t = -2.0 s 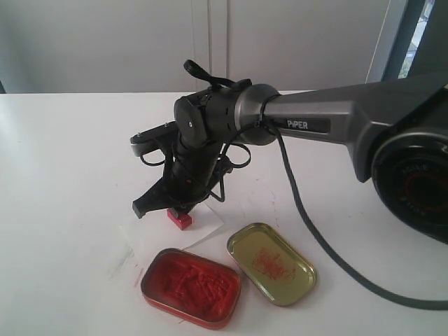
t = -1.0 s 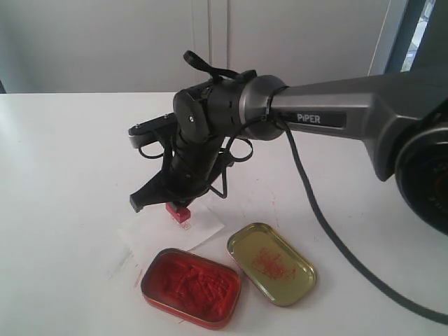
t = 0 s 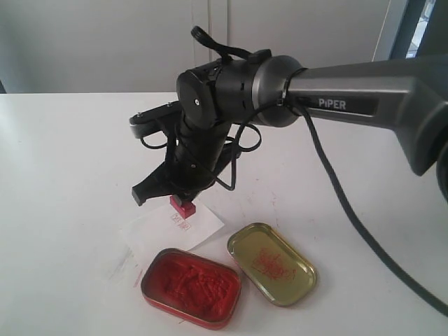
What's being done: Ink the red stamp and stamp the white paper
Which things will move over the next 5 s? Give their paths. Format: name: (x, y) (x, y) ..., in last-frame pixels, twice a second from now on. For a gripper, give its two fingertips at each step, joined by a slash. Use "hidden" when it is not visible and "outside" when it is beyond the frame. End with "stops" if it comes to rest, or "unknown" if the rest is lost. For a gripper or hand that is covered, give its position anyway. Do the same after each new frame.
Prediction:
red stamp: (183, 202) (201, 211) (219, 219) (258, 228) (278, 229) (273, 215) (255, 198) (237, 181) (238, 195) (239, 202) (240, 204)
robot's right gripper: (178, 201)/(185, 197) (192, 217)/(200, 213) (214, 220)/(221, 216) (253, 227)/(261, 224) (280, 235)/(287, 232) (264, 195)/(271, 195) (237, 184)/(243, 186) (224, 178)/(229, 181) (223, 193)/(229, 196) (221, 197)/(231, 204) (226, 188)/(242, 197)

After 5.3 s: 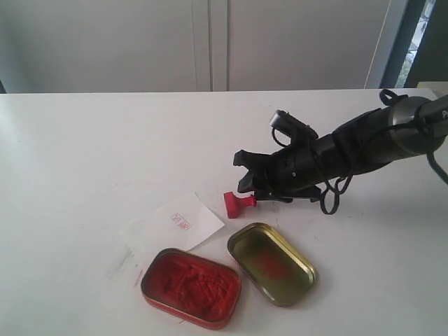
robot's right gripper: (234, 189)/(250, 196) (247, 179)/(263, 186) (259, 163)/(276, 169) (270, 164)/(278, 165) (280, 185)/(283, 185) (292, 208)/(295, 208) (319, 206)/(323, 206) (329, 203)/(332, 203) (365, 204)/(369, 205) (398, 202)/(401, 203) (436, 200)/(440, 201)

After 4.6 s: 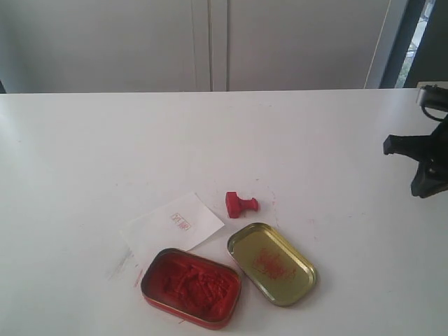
robot's right gripper: (409, 195)/(413, 196) (440, 202)/(444, 203) outside outside outside outside outside outside outside outside outside

